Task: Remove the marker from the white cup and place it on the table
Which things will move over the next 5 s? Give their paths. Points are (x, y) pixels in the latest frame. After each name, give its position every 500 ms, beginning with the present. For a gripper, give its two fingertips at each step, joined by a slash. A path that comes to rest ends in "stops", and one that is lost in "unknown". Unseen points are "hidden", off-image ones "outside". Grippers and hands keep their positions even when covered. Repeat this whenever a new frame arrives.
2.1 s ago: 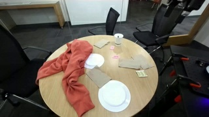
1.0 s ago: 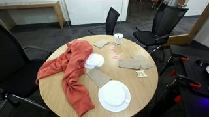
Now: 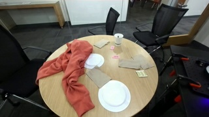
gripper: (140, 6)/(131, 6) (141, 11)/(131, 11) (141, 12)/(131, 12) (142, 15)/(131, 15) (139, 22)/(128, 21) (132, 25)/(122, 23) (127, 29)/(118, 27) (126, 31)/(116, 30) (124, 33)/(115, 32) (124, 35)/(115, 34) (124, 37)/(116, 36)

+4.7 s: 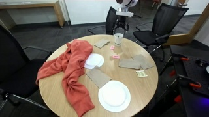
black marker: (118, 40) (118, 40) (118, 40) (118, 38) (117, 29) (117, 26) (115, 30) (115, 37) (113, 44) (111, 47) (108, 49)
gripper: (124, 36)/(115, 35) (123, 37)/(117, 37) (120, 38)/(119, 37) (120, 35)/(119, 35) (119, 26)/(118, 26) (120, 22)/(119, 22) (119, 28)/(117, 28) (119, 37)/(118, 37) (118, 44)/(117, 45) (115, 48)/(114, 48) (112, 51)/(112, 51)

